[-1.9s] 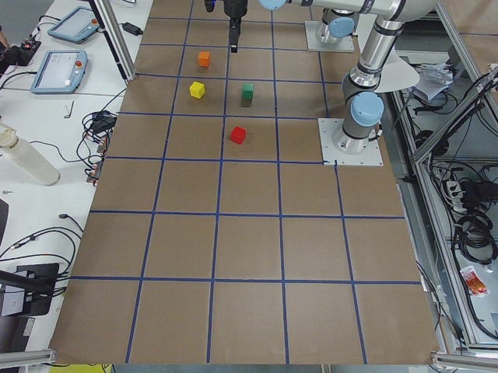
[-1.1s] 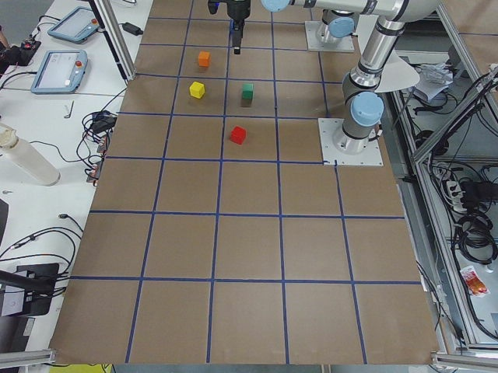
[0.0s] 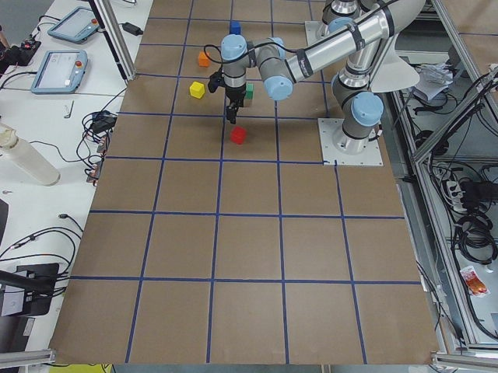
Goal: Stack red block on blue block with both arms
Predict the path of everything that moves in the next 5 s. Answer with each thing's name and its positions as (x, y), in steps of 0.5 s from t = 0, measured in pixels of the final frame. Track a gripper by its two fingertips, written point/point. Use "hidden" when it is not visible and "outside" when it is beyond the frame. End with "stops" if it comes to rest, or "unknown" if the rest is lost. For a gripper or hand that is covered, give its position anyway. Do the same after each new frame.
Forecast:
red block: (238, 135) (238, 135) (237, 135) (236, 134) (230, 102) (225, 73) (229, 71) (227, 73) stops
robot's left gripper: (234, 123)/(241, 108) (236, 135)/(244, 120) (236, 141)/(243, 126) (234, 139)/(238, 130) (223, 108)/(225, 100) (224, 78)/(226, 70) (229, 74)/(230, 66) (227, 78)/(228, 71) (222, 80)/(223, 69) (218, 67)/(221, 54) (226, 70)/(231, 56)
robot's right gripper: outside outside outside outside outside outside outside outside outside (235, 1)/outside (229, 12)/(232, 2)

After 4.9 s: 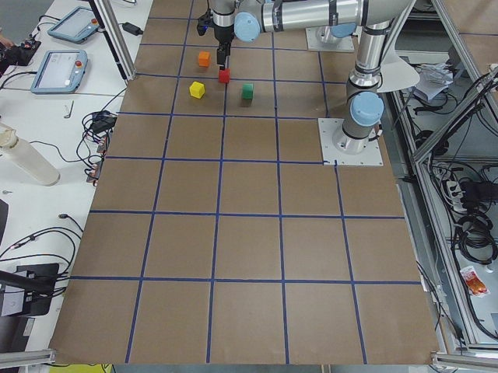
robot's left gripper: (224, 71)/(228, 57) (238, 60)/(241, 45) (239, 61)/(241, 45) (237, 62)/(239, 47) (238, 61)/(240, 46) (240, 63)/(242, 48) stops
robot's right gripper: (231, 8)/outside (224, 37)/(227, 26) (226, 60)/(228, 49) (226, 72)/(228, 61) (225, 77)/(227, 66) (226, 80)/(228, 70) (225, 81)/(226, 75) (223, 62)/(225, 56) (229, 26)/(230, 20) (236, 15)/(236, 10) (236, 20)/(234, 14)

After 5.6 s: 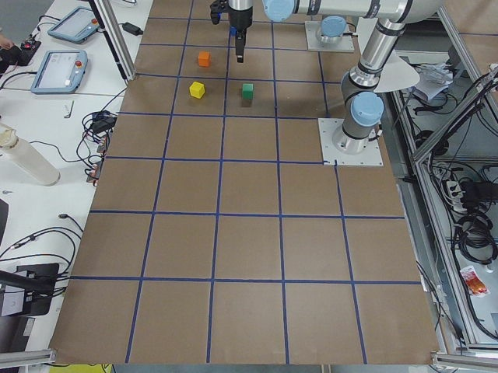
robot's right gripper: (236, 24)/(234, 18) (237, 23)/(235, 17) (237, 23)/(235, 17) (238, 24)/(236, 19) (238, 25)/(236, 20) (237, 25)/(236, 20) (238, 26)/(236, 20) (238, 26)/(235, 17) (238, 18)/(236, 8) outside outside

